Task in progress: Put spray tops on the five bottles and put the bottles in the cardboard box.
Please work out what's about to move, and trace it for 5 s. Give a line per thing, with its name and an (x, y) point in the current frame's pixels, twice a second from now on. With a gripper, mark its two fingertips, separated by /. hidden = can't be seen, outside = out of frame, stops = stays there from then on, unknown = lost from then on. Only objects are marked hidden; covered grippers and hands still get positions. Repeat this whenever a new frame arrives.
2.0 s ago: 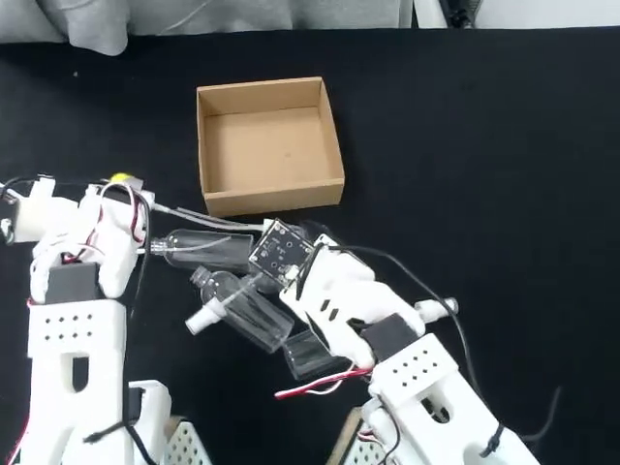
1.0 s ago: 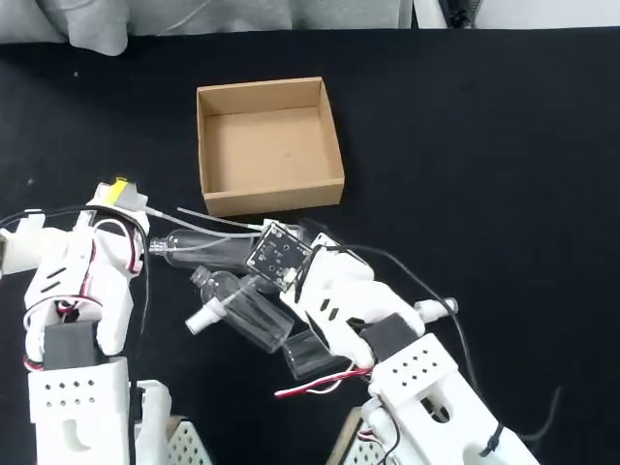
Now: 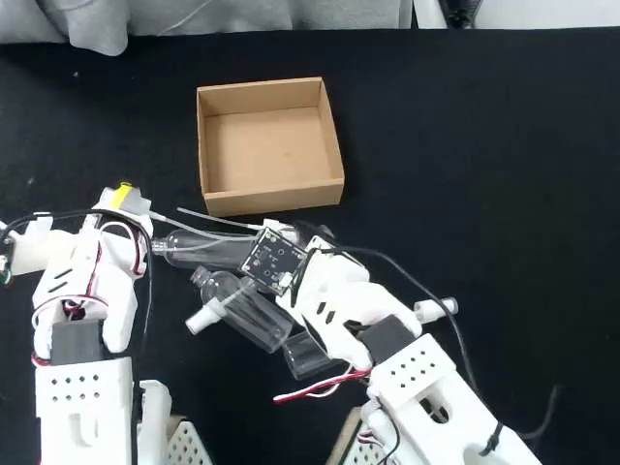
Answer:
white spray top: (166, 217) (160, 211) (158, 219) (157, 223) (157, 221) (158, 229) (167, 228) (179, 226) (191, 226) (208, 229) (221, 233)
left gripper: (120, 197)/(127, 183) (112, 194)/(119, 178) (111, 201)/(118, 187) (109, 205)/(117, 191) (109, 204)/(116, 189) (112, 211)/(119, 197) (121, 208)/(128, 194) (135, 204)/(144, 191) (152, 203)/(163, 189) (180, 207)/(192, 192) (196, 213)/(213, 200)
right gripper: (260, 274)/(294, 224) (258, 275)/(292, 226) (258, 275)/(291, 226) (256, 275)/(289, 227) (253, 276)/(285, 230) stops

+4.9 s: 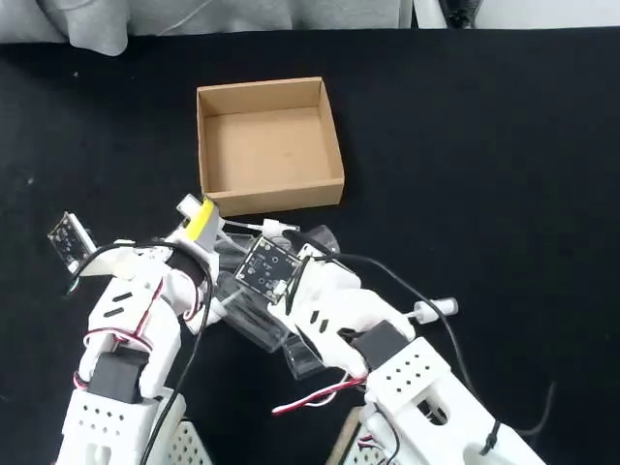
clear plastic bottle: (281, 270) (281, 270) (284, 265) (290, 265) (291, 264) stops
white spray top: (219, 232) (228, 233) (230, 232) (251, 241) (257, 240) (263, 243) (265, 242) (267, 240) (268, 237) (273, 239) (281, 247)
clear plastic bottle: (294, 260) (294, 260) (294, 260) (294, 260) (294, 260) (294, 260) (294, 260) (294, 260) (294, 260) (292, 255) (287, 244)
left gripper: (195, 212)/(209, 199) (201, 215)/(228, 203) (201, 213)/(236, 203) (215, 232)/(268, 222) (218, 220)/(265, 210) (208, 216)/(256, 202) (193, 212)/(241, 194) (192, 213)/(239, 196) (191, 214)/(237, 197) (198, 216)/(244, 202) (216, 220)/(261, 213)
right gripper: (253, 275)/(284, 232) (253, 275)/(283, 232) (254, 271)/(288, 232) (254, 263)/(290, 226) (256, 260)/(290, 222) (257, 261)/(291, 225) (257, 260)/(291, 225) (256, 260)/(292, 226) stops

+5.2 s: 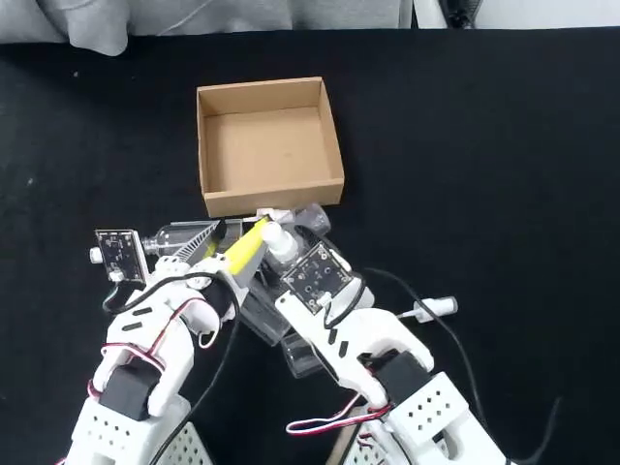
clear plastic bottle: (294, 268) (308, 256) (323, 242) (338, 229) (335, 181) (315, 155) (294, 130) (303, 137) hidden hidden hidden
white spray top: (284, 250) (301, 238) (320, 224) (339, 211) (337, 163) (314, 135) (289, 107) (299, 115) hidden hidden hidden
cardboard box: (269, 147) (269, 147) (269, 147) (269, 147) (269, 147) (269, 147) (269, 147) (269, 147) (271, 149) (291, 158) (313, 167)
clear plastic bottle: (285, 240) (285, 240) (285, 240) (285, 240) (285, 240) (285, 240) (285, 240) (285, 240) (286, 242) (290, 251) (294, 260)
left gripper: (222, 221)/(267, 217) (192, 220)/(236, 209) (161, 220)/(202, 200) (129, 219)/(168, 191) (94, 233)/(124, 198) stops
right gripper: (259, 261)/(296, 227) (275, 245)/(315, 213) (292, 229)/(335, 199) (309, 212)/(354, 185) (302, 169)/(355, 145) (284, 143)/(336, 125) (266, 119)/(317, 106) (276, 127)/(327, 115) (285, 156)/(334, 142) (304, 170)/(352, 156) (324, 184)/(372, 169)

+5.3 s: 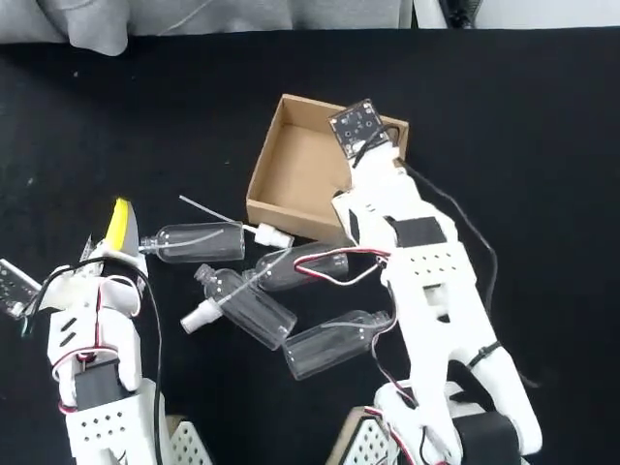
right gripper: (337, 193)/(385, 177) (328, 147)/(378, 134) (309, 130)/(357, 116) (300, 118)/(348, 106) (296, 116)/(344, 104) (286, 120)/(332, 107) (277, 123)/(322, 109) (275, 125)/(323, 110) (273, 130)/(325, 114) (252, 139)/(304, 119) (229, 157)/(278, 131)

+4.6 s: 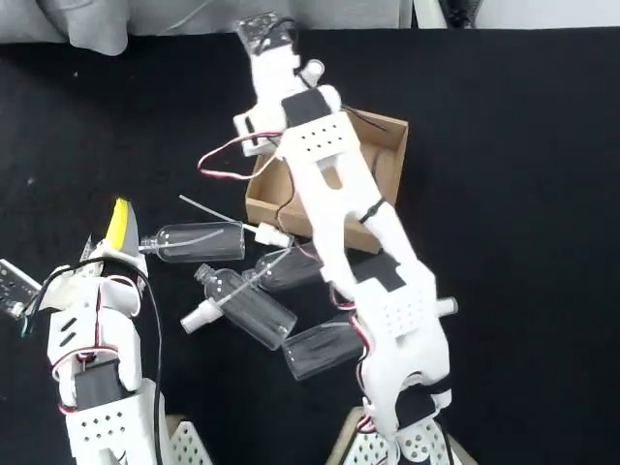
left gripper: (92, 233)/(121, 199) (92, 233)/(121, 199) (62, 244)/(89, 204) (54, 248)/(80, 206) (50, 249)/(76, 208) (50, 249)/(76, 208) (50, 249)/(76, 208) (48, 247)/(74, 205) stops
right gripper: (247, 140)/(298, 120) (225, 161)/(273, 134) (230, 170)/(274, 141) (225, 186)/(268, 156) (217, 223)/(258, 189) (226, 266)/(264, 232) (212, 300)/(249, 264) (213, 313)/(250, 275) (216, 324)/(251, 285) (223, 332)/(255, 292) (227, 338)/(254, 299)

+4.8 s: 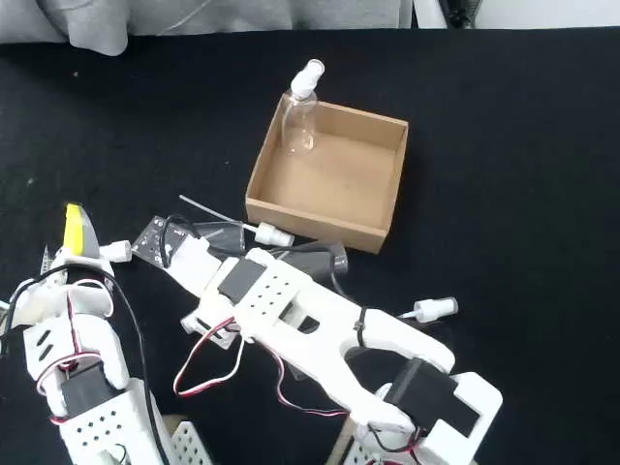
clear plastic bottle: hidden (238, 321) (238, 324) (247, 309) (253, 304) (258, 300) stops
white spray top: (221, 301) (209, 314) stops
left gripper: (46, 245)/(73, 203) (46, 245)/(73, 203) (46, 245)/(73, 203) (57, 241)/(84, 201) (67, 247)/(92, 209) (76, 251)/(98, 215) (79, 246)/(101, 211) (83, 242)/(103, 208) (86, 240)/(104, 207) (88, 249)/(103, 217) (94, 261)/(105, 225)
right gripper: (227, 337)/(257, 295) (227, 338)/(250, 303) (228, 341)/(251, 304) (235, 327)/(260, 291) (240, 322)/(266, 286) (244, 318)/(270, 282) stops

